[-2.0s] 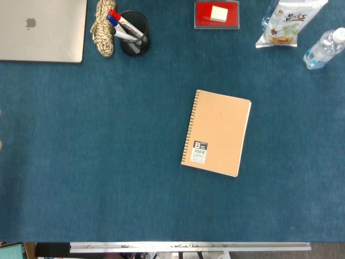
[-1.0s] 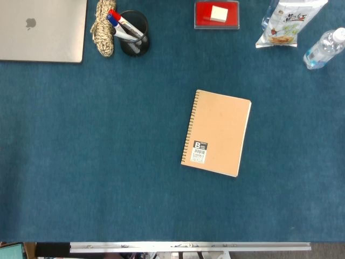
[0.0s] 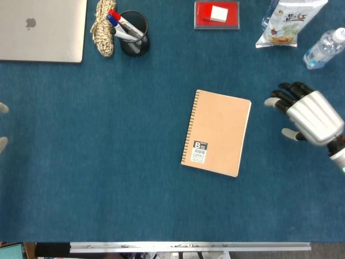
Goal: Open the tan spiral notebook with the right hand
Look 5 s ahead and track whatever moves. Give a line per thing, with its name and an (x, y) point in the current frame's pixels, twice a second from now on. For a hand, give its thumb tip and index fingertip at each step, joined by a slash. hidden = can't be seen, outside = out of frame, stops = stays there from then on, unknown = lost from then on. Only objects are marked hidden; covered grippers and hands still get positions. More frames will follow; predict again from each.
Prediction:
tan spiral notebook: (217, 133) (217, 133) (217, 133) (217, 133) (217, 133) (217, 133) (217, 133) (217, 133) (215, 132) (211, 130) (205, 128)
left robot hand: (6, 139)/(8, 110) (6, 141)/(9, 113) (4, 143)/(5, 115) (2, 145)/(2, 117) (1, 147)/(1, 118) (0, 148)/(1, 118) (0, 149)/(0, 119) stops
right robot hand: (283, 131)/(266, 103) (269, 135)/(250, 111) (260, 139)/(240, 115) (252, 143)/(232, 120) (247, 142)/(229, 122) (247, 141)/(230, 123) (244, 143)/(227, 126) (244, 144)/(226, 128) (242, 143)/(223, 126) (238, 140)/(221, 122) (232, 135)/(214, 116)

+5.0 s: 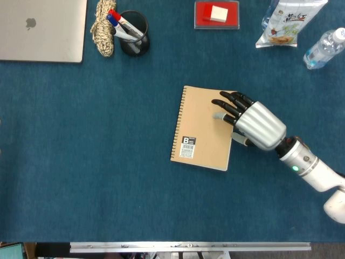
tan spiral notebook: (205, 128) (198, 125) (197, 123) (191, 120) (182, 118) (173, 120) stops
left robot hand: (0, 151)/(0, 121) outside outside outside outside outside outside (2, 150)/(2, 122) (3, 149)/(3, 122) (5, 149)/(7, 122) (8, 147)/(10, 119)
right robot hand: (232, 135)/(214, 116) (220, 128)/(202, 108) (201, 122)/(182, 102) (181, 120)/(156, 98) (156, 116)/(135, 95) (147, 111)/(127, 89) (146, 111)/(126, 88) (162, 106)/(143, 84) (185, 101)/(167, 80) (222, 97)/(204, 75) (265, 99)/(249, 75)

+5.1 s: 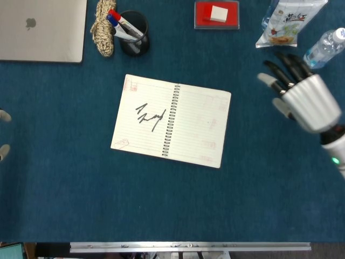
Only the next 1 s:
left robot hand: (8, 146)/(10, 119) (12, 137)/(13, 110) (13, 133)/(16, 106)
right robot hand: (274, 101)/(259, 76) (326, 116)/(318, 87) outside

